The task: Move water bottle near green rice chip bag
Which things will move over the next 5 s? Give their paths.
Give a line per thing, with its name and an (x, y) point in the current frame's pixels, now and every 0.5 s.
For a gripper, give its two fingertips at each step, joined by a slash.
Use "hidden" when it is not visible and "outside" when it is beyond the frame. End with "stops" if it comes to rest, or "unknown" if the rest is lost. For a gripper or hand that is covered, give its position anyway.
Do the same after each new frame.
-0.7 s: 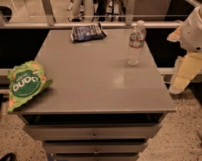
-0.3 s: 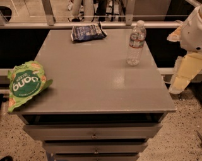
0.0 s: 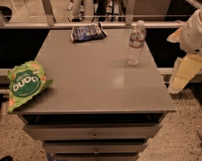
clear plastic water bottle: (136, 44) (136, 44) (136, 44) (136, 44) (136, 44) (136, 44) (136, 43) (136, 41) (134, 38) (126, 41) (105, 45)
robot gripper: (172, 92)/(168, 39) (164, 88)/(168, 42) (154, 80)/(165, 42) (142, 71)/(160, 39) (132, 62)/(153, 35) (127, 55)/(147, 33) (126, 48)/(139, 33) (126, 43)/(134, 33) (124, 40)/(132, 31) (116, 43)/(124, 33) (95, 47)/(102, 37)

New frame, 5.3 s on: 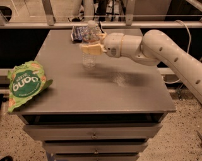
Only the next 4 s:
clear plastic water bottle: (90, 45) (75, 48) (66, 54) (60, 57) (56, 58) (56, 57) stops
robot gripper: (80, 47)/(87, 37) (65, 51)/(71, 40) (56, 57)/(62, 45) (49, 61)/(55, 49) (46, 63)/(51, 50) (46, 67)/(55, 47) (52, 68)/(60, 41) (61, 66)/(66, 34) (70, 64)/(71, 27)

